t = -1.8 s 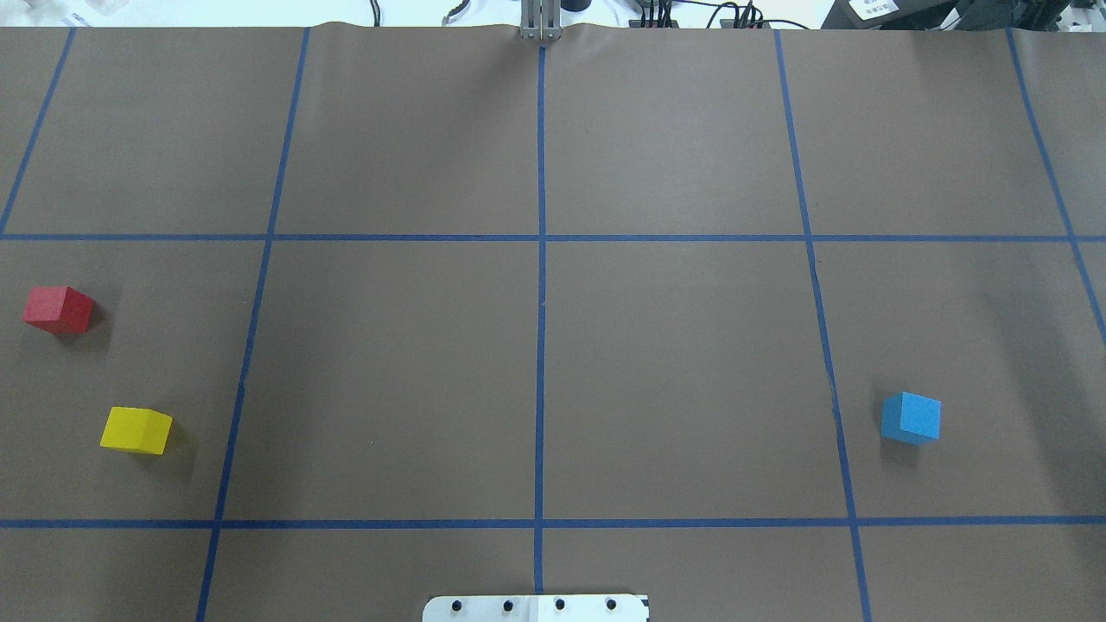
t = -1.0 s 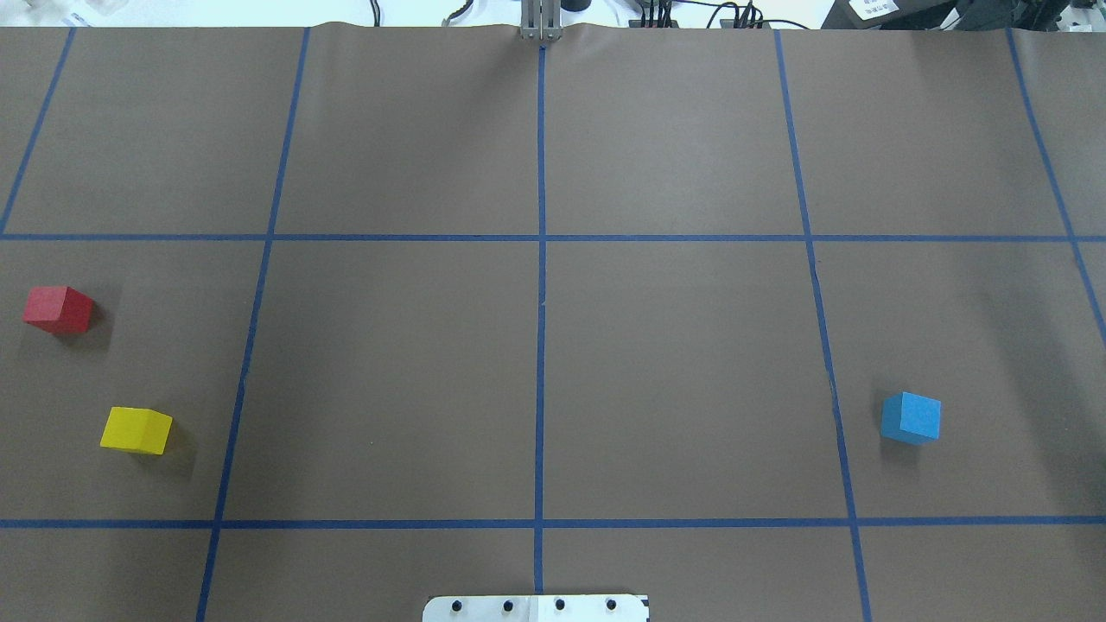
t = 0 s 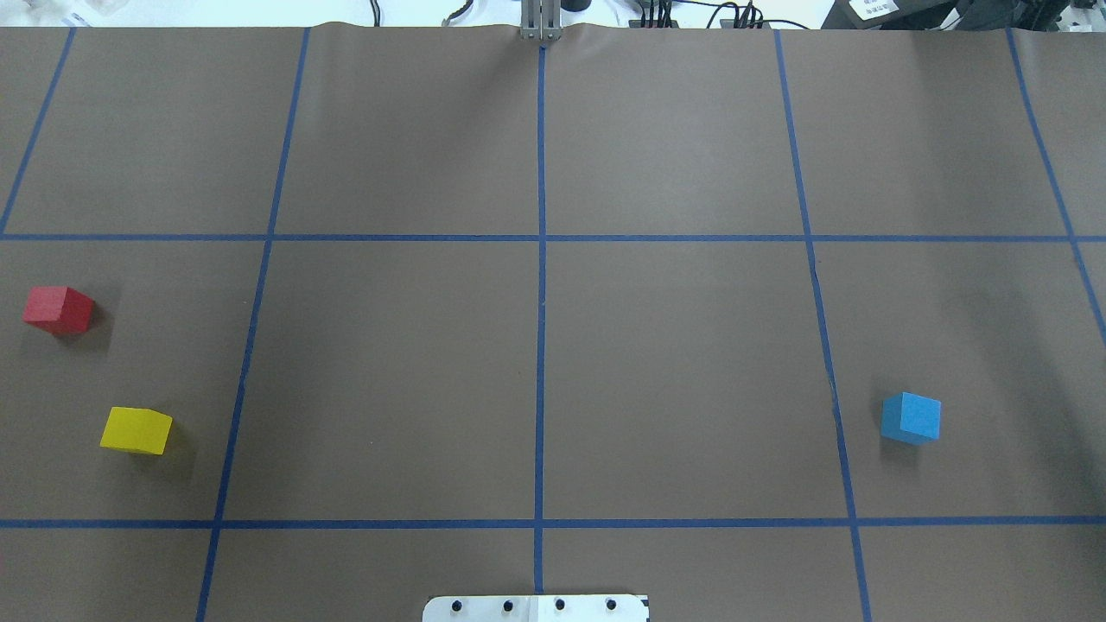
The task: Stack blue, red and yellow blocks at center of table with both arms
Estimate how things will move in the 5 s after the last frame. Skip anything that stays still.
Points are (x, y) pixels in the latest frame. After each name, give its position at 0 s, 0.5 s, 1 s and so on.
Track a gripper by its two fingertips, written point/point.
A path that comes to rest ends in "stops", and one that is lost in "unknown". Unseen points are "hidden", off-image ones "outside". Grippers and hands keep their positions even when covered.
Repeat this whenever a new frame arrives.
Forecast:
blue block: (911, 418) (911, 418) (911, 418) (911, 418) (907, 417) (871, 397) (747, 344) (625, 316) (540, 315) stops
robot's right gripper: outside (975, 294)/(1040, 294) (896, 372)/(963, 375) (882, 408)/(949, 410) (883, 417)/(934, 418) (855, 403)/(892, 403) (728, 340)/(765, 341) (586, 298)/(623, 299) (518, 316)/(555, 315) (506, 325)/(563, 322) (512, 269)/(578, 268)

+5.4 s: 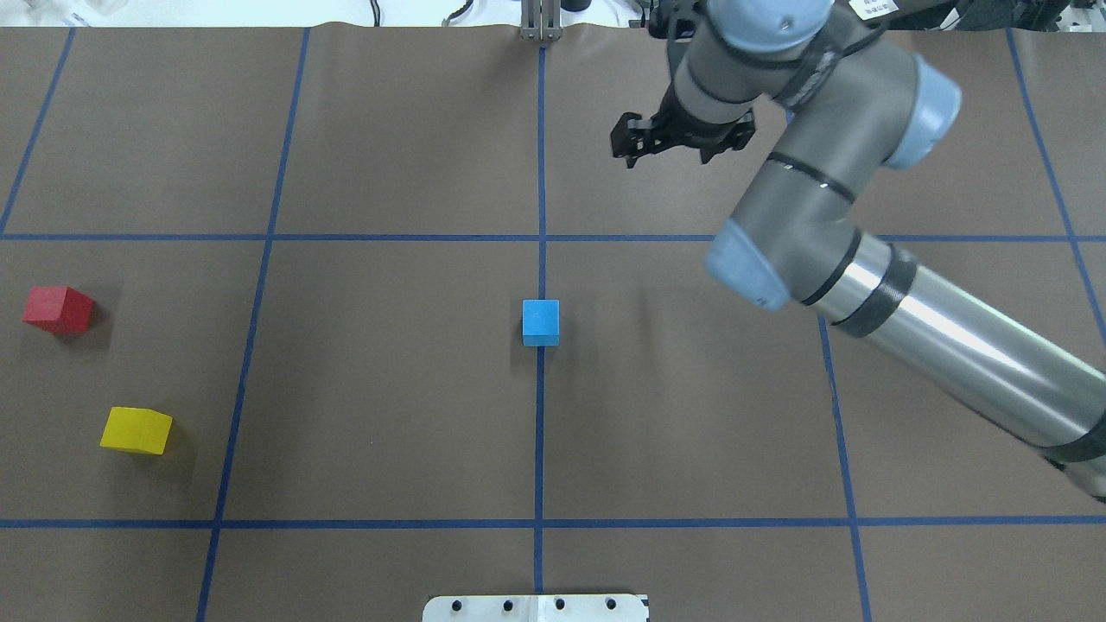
red block: (59, 309) (59, 309) (59, 309) (59, 309) (59, 309) (59, 309) (63, 306) (159, 275) (265, 241) (458, 272) (524, 301)
robot's left gripper: outside outside outside outside/(38, 281) (12, 287)/(74, 296) (30, 299)/(89, 309) (54, 301)/(87, 308) (103, 261)/(138, 267) (257, 232)/(296, 236) (445, 266)/(485, 266) (512, 302)/(550, 305)
robot's right gripper: (628, 165)/(695, 161) (874, 102)/(937, 84) (1079, 128)/outside outside outside outside outside outside outside stops

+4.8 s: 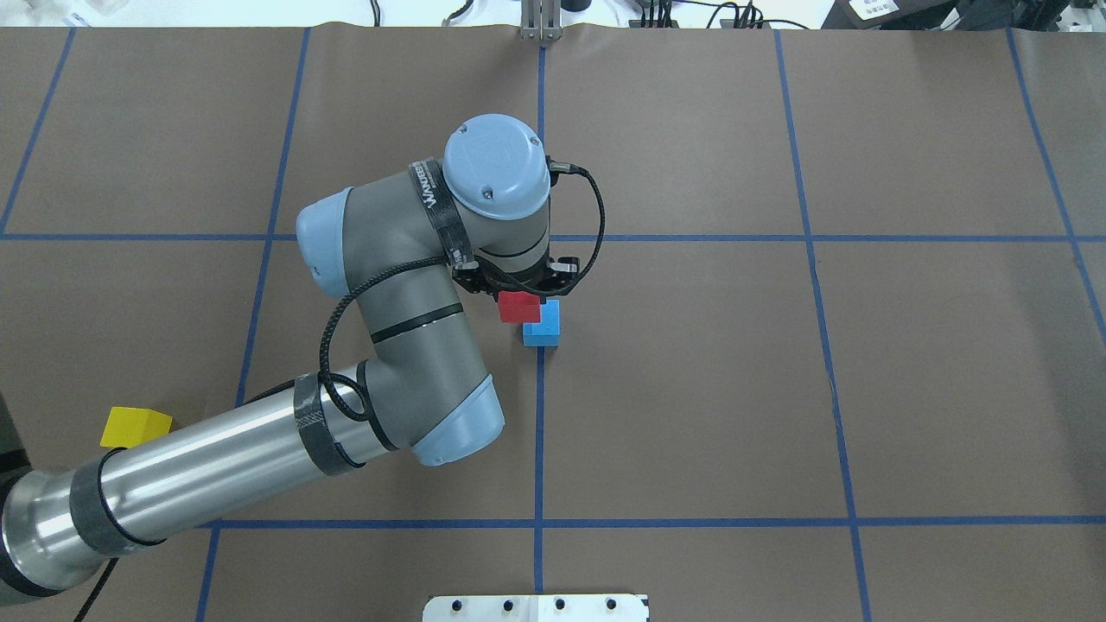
red block: (520, 299) (534, 307) stops
robot's left gripper: (502, 295)/(541, 297) (519, 305)/(557, 307) (522, 307)/(560, 309) (518, 309)/(568, 313) (487, 292)/(557, 298) (290, 308)/(365, 321) (120, 376)/(195, 387) (70, 408)/(141, 412) (86, 416)/(155, 421) (103, 437)/(170, 446) (120, 438)/(184, 449)

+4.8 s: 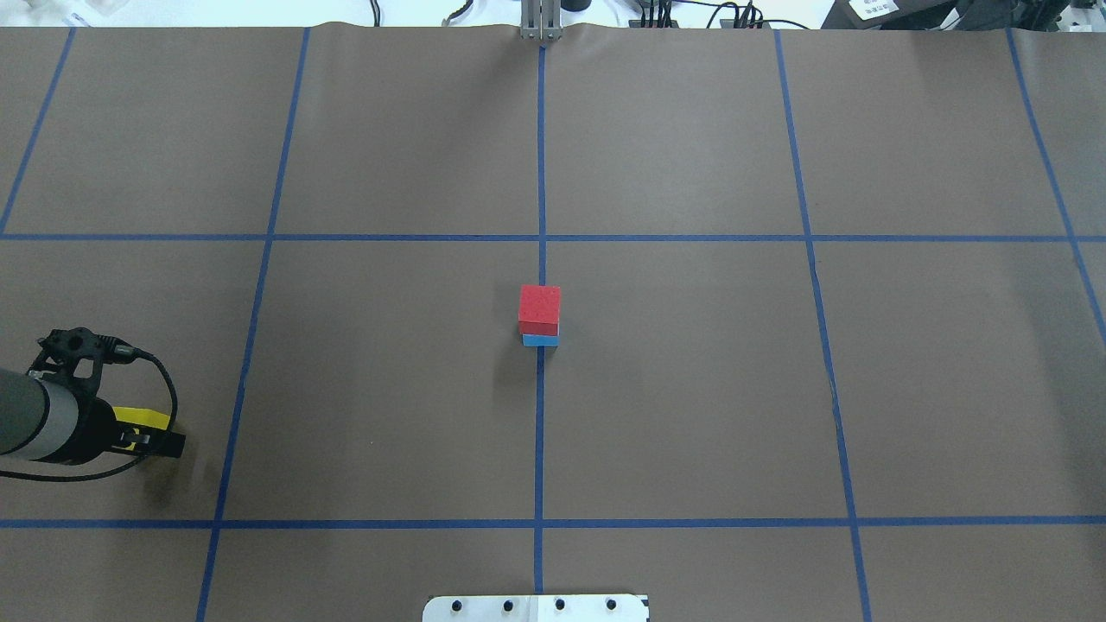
yellow block: (136, 430) (145, 430) (153, 427) (199, 399) (345, 337) (468, 291) (522, 285) (537, 287) stops
robot's left gripper: (115, 439)/(180, 449) (123, 435)/(184, 449) (140, 437)/(178, 446) (174, 411)/(210, 420) (318, 347)/(358, 352) (456, 305)/(499, 304) (510, 299)/(552, 299) (522, 303)/(563, 304) stops

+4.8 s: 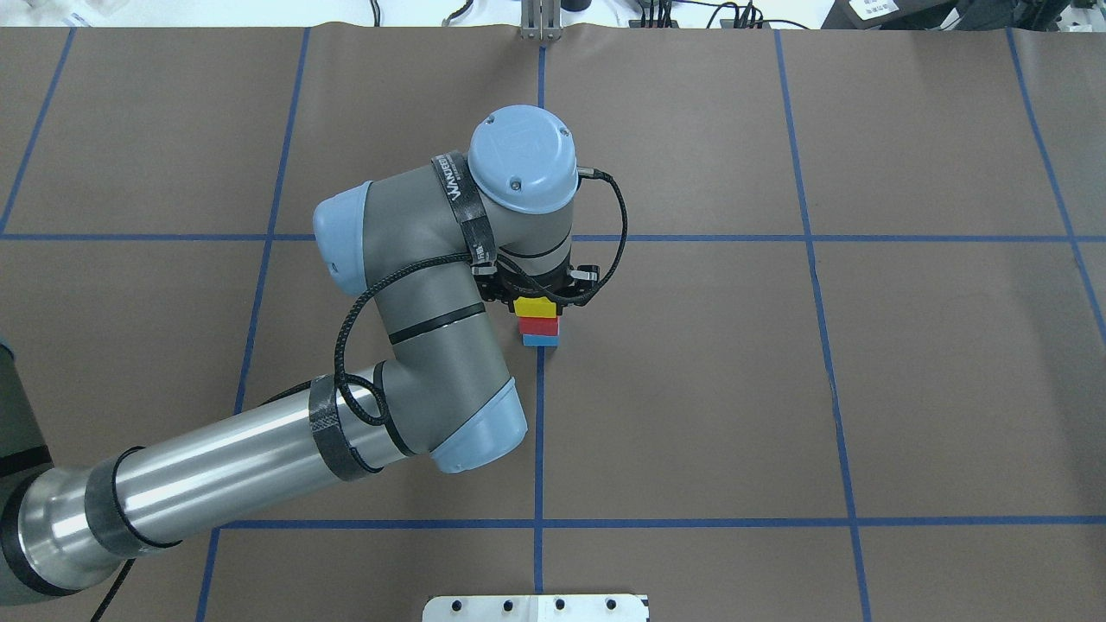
robot's left gripper: (518, 307)/(558, 309) (519, 308)/(561, 311) (507, 303)/(578, 308) (449, 266)/(524, 275) (195, 208)/(267, 232) outside outside outside stops

